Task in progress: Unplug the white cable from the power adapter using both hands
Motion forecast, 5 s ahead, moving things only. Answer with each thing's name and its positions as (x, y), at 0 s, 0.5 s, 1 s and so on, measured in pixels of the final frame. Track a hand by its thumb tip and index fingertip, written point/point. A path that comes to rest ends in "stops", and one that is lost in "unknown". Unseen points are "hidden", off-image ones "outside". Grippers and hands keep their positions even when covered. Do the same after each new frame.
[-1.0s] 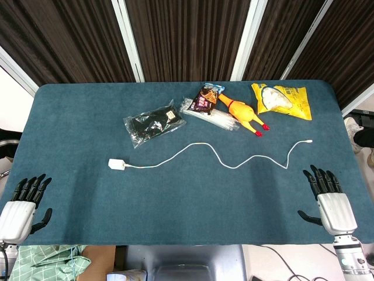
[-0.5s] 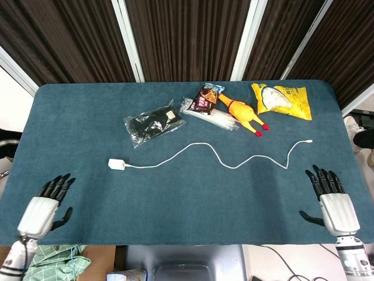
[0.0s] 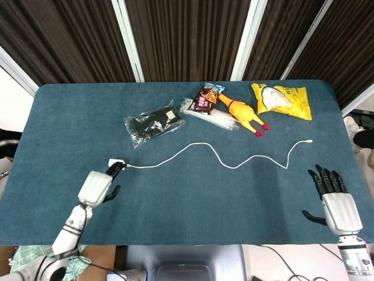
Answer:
white power adapter: (117, 164) (117, 164) (117, 165) (119, 166) (132, 179) (143, 188) (155, 193) (163, 194) (167, 193) stops
white cable: (220, 157) (220, 157) (220, 157) (221, 156) (225, 159) (227, 162) (231, 163) (233, 163) stops
left robot hand: (119, 186)/(126, 164) (119, 170)/(123, 154) (116, 170)/(119, 157) (118, 171)/(120, 158) (130, 185)/(133, 172) (141, 194)/(144, 181) (153, 198)/(156, 186) (161, 199)/(165, 187) (164, 198)/(168, 186) stops
right robot hand: (302, 211)/(309, 170) (306, 211)/(313, 170) (307, 211)/(314, 170) (300, 211)/(305, 170) (243, 210)/(240, 183) (200, 202)/(197, 183) (186, 198)/(185, 183) (181, 197)/(182, 186) (180, 197)/(181, 188) (179, 197)/(181, 189) (177, 197)/(179, 191)

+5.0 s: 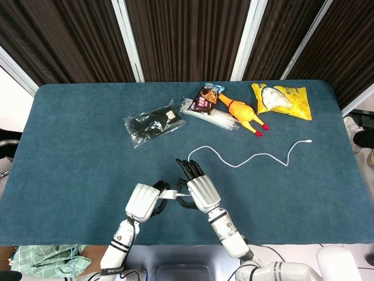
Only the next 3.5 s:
white power adapter: (168, 194) (167, 194) (166, 193) (166, 191) (143, 176) (127, 174) stops
white cable: (234, 164) (234, 164) (235, 164) (237, 164) (242, 161) (242, 160) (242, 162) (241, 163)
left robot hand: (166, 200)/(170, 187) (165, 199)/(169, 187) (164, 198)/(169, 186) (163, 197)/(168, 184) (140, 181)/(144, 169) (126, 179)/(129, 166) (124, 180)/(129, 157) (102, 189)/(106, 160)
right robot hand: (177, 197)/(179, 191) (175, 197)/(178, 191) (177, 195)/(180, 190) (182, 193)/(185, 188) (202, 182)/(205, 177) (217, 176)/(219, 170) (224, 188)/(220, 154) (275, 204)/(272, 163)

